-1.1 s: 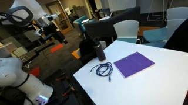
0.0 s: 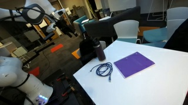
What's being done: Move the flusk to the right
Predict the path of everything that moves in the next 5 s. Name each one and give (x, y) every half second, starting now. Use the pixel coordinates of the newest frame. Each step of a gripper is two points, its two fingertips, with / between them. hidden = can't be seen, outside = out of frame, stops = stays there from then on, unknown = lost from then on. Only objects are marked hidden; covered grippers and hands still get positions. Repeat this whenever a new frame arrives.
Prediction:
gripper: (77, 36)/(72, 37) (92, 31)/(84, 33) (99, 33)/(90, 35) (99, 35)/(92, 37) (99, 37)/(93, 38) (99, 39)/(93, 39) (98, 40)/(94, 41) (97, 40)/(95, 40) (95, 40)/(94, 40) (93, 36)/(92, 36) (95, 36)/(93, 36)

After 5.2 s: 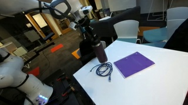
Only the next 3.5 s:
dark purple flask with black lid: (99, 50) (100, 62) (103, 70) (106, 77) (109, 80) (111, 81) stops
gripper: (96, 38)/(95, 38) (97, 50)/(96, 48) (98, 59)/(98, 56) (100, 65)/(101, 62) (105, 69)/(105, 66) (106, 70)/(106, 65) (103, 67)/(105, 56) (86, 50)/(88, 41)

